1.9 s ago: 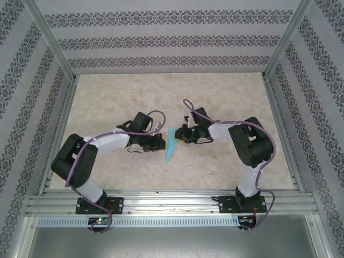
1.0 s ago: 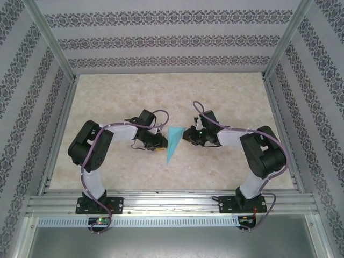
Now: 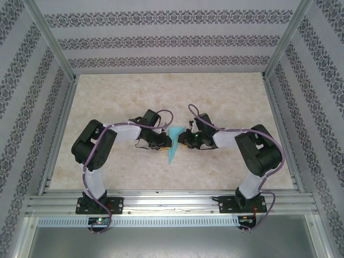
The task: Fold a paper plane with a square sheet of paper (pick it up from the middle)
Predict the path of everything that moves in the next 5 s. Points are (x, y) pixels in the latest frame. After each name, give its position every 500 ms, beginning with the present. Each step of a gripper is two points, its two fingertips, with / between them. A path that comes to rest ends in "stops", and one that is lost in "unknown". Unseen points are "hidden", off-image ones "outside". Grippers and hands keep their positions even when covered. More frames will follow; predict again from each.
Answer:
light blue folded paper plane: (175, 140) (175, 140) (176, 140) (176, 140) (177, 140) (176, 139) (176, 139) (176, 139) (175, 139) (174, 137) (167, 128)
robot's left gripper: (169, 148)/(172, 148) (170, 148)/(173, 147) (172, 148)/(174, 147) (174, 148)/(174, 147) (174, 145)/(175, 145) (174, 144)/(175, 144) (175, 146)/(176, 145) (173, 146)/(175, 146) (173, 147)/(175, 147) (173, 146)/(173, 146) (164, 132)/(164, 132)
robot's right gripper: (178, 142)/(180, 143) (178, 143)/(181, 145) (178, 143)/(180, 145) (179, 143)/(182, 145) (177, 143)/(181, 146) (179, 145)/(180, 145) (178, 144)/(178, 144) (178, 144)/(178, 144) (177, 143)/(177, 144) (177, 142)/(180, 145) (189, 134)/(194, 138)

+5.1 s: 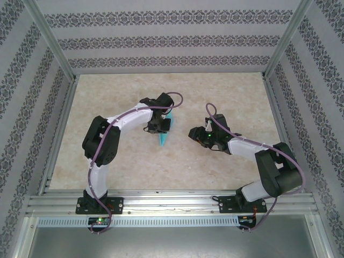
robot's left gripper: (163, 133)/(163, 133) (162, 137)/(162, 137) (161, 137)/(162, 138) (160, 138)/(163, 139) (159, 138)/(163, 138) (159, 138)/(164, 138) (159, 137)/(165, 137) (158, 136)/(165, 136) (155, 127)/(164, 127) (113, 122)/(132, 118) (97, 123)/(116, 122)
robot's right gripper: (189, 135)/(194, 139) (189, 136)/(194, 140) (189, 138)/(194, 142) (188, 139)/(194, 143) (188, 139)/(194, 143) (189, 138)/(194, 143) (189, 137)/(195, 141) (190, 133)/(197, 138) (201, 124)/(210, 128) (231, 114)/(250, 119) (222, 116)/(240, 116)

